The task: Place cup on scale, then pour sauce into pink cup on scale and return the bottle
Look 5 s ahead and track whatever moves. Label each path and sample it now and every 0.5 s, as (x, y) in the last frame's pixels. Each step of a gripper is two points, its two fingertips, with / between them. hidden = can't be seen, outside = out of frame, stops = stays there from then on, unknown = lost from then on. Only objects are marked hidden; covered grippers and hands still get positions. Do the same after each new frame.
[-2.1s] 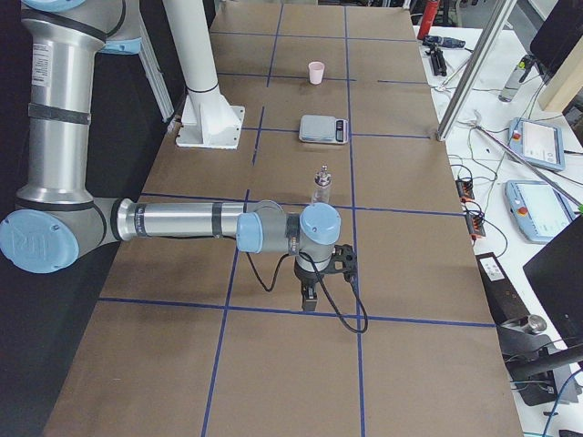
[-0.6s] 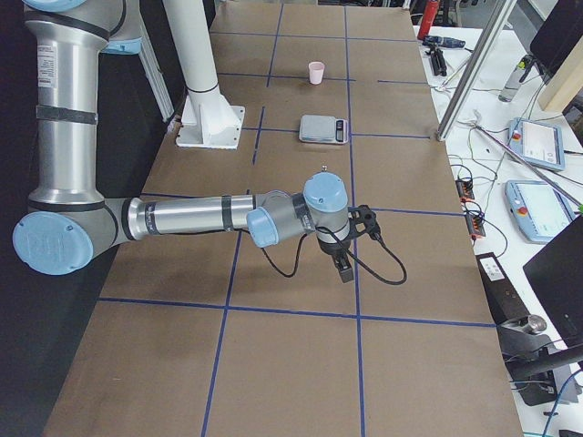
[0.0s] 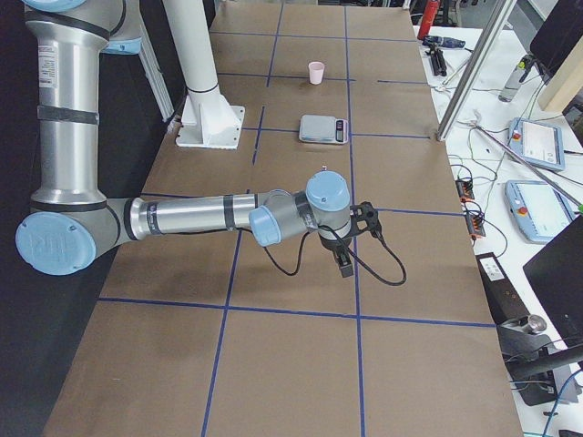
pink cup: (316, 72) (316, 72) (316, 72) (316, 72) (316, 72) (316, 72) (316, 72) (317, 78) (321, 90) (323, 101) (321, 111)
left gripper: outside outside (322, 64)/(321, 59) (321, 64)/(320, 60) (319, 66)/(318, 61) (317, 67)/(316, 62) (316, 67)/(315, 63) (317, 71)/(316, 68) (322, 83)/(322, 80) (323, 94)/(323, 91) (322, 104)/(322, 101)

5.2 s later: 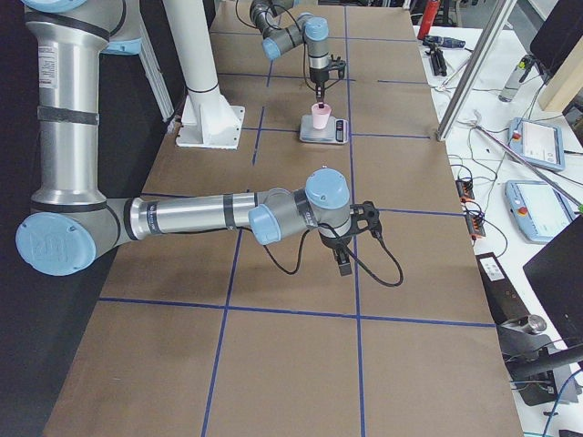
right gripper: (346, 275)/(345, 268) (347, 272)/(346, 265) (348, 269)/(347, 262) (341, 248)/(341, 241) (328, 210)/(329, 203) (316, 174)/(316, 168) (302, 178)/(305, 173) (297, 183)/(301, 177) (303, 190)/(308, 180) (309, 197)/(315, 184) (314, 203)/(321, 187)
left gripper: (321, 108)/(321, 106) (324, 97)/(324, 94) (327, 86)/(327, 82) outside outside outside outside outside outside outside outside

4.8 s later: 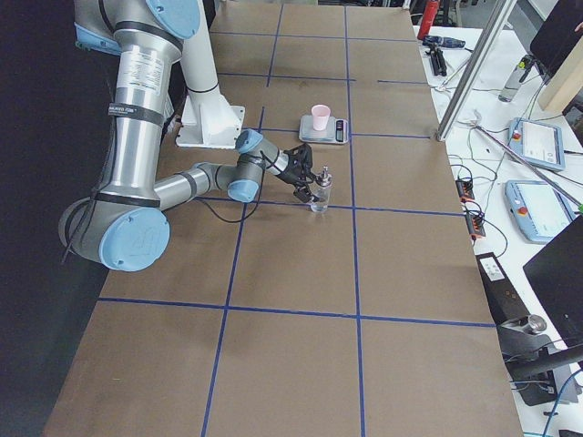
clear glass sauce bottle: (321, 192) (322, 192) (323, 191) (323, 190) (325, 186) (332, 173) (338, 159) (343, 137) (341, 124) (336, 119) (337, 125)
right gripper: (312, 201)/(320, 186) (318, 205)/(324, 188) (323, 208)/(328, 190) (324, 204)/(329, 190) (327, 198)/(332, 187) (336, 182)/(338, 173) (345, 166)/(344, 158) (350, 142)/(347, 135) (343, 126)/(346, 119) (330, 122)/(343, 112) (330, 128)/(344, 117)

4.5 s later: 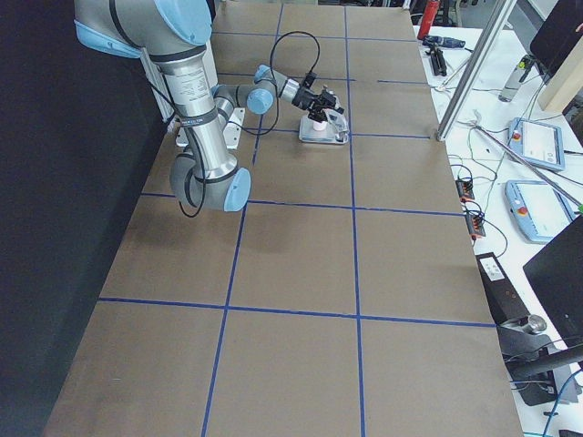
clear glass sauce bottle: (335, 118) (337, 125) (339, 132) (340, 132) (341, 129) (339, 127) (339, 126) stops
right gripper: (329, 121)/(343, 111) (330, 129)/(344, 118) (331, 136)/(345, 124) (331, 136)/(346, 122) (331, 134)/(347, 118) (330, 133)/(346, 116) (330, 132)/(346, 114) stops

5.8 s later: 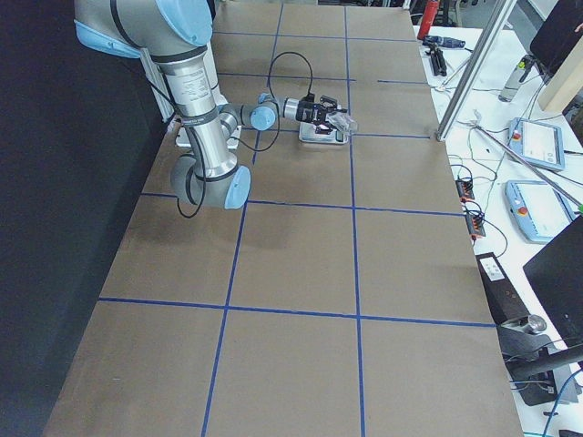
clear glass sauce bottle: (341, 123) (341, 123) (341, 122) (340, 121) (339, 120) (339, 118) (338, 116) (337, 116) (337, 116) (336, 117) (330, 132)
right gripper: (331, 129)/(347, 111) (331, 129)/(347, 111) (331, 129)/(347, 110) (330, 128)/(347, 109) (330, 126)/(346, 108) (330, 124)/(346, 107) (331, 120)/(345, 107) (334, 121)/(343, 111) (338, 122)/(341, 114) (342, 124)/(339, 117) (334, 140)/(333, 131)

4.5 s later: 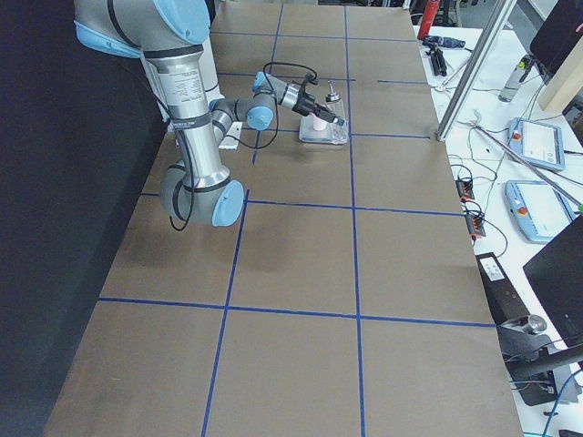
clear glass sauce bottle: (336, 117) (329, 133) (322, 150) (318, 161) (317, 169) (317, 176) (316, 181) (316, 182) stops
right gripper: (343, 124)/(339, 117) (333, 141)/(333, 133) (323, 159)/(326, 148) (318, 171)/(323, 160) (317, 179)/(322, 167) (317, 186)/(321, 175) (316, 191)/(320, 179) (315, 191)/(320, 179) (314, 192)/(320, 179) (309, 195)/(315, 179) (303, 198)/(311, 179)

